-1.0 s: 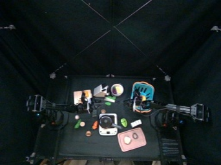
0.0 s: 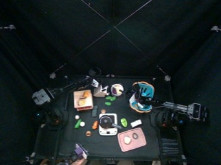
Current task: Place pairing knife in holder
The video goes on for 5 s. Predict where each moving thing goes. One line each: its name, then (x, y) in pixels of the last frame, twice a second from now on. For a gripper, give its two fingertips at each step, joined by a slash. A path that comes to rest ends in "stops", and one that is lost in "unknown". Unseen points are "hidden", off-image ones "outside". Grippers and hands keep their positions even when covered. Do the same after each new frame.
paring knife: (119, 91) (118, 91) (118, 91) (119, 91) (118, 92) (118, 93) (117, 93) (115, 94) (114, 94) (113, 94) (111, 94)
wooden knife holder: (101, 91) (101, 92) (102, 94) stops
robot's left gripper: (100, 77)/(104, 81) (101, 80)/(105, 84) (102, 83)/(106, 88) (102, 84)/(106, 88) (101, 83)/(105, 87) (100, 86)/(103, 90) (102, 85)/(105, 89) stops
robot's right gripper: (124, 93)/(125, 92) (122, 94)/(123, 93) (122, 95)/(123, 94) (123, 96)/(124, 95) (123, 97)/(125, 96) (124, 95)/(125, 94) (121, 95)/(122, 93) (120, 95)/(121, 94) (119, 95)/(120, 94) (119, 96)/(120, 95) (117, 95)/(118, 94)

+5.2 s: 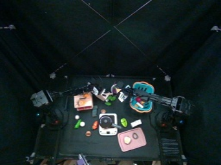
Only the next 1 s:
robot's right gripper: (116, 95)/(117, 94) (114, 93)/(115, 91) (111, 93)/(114, 89)

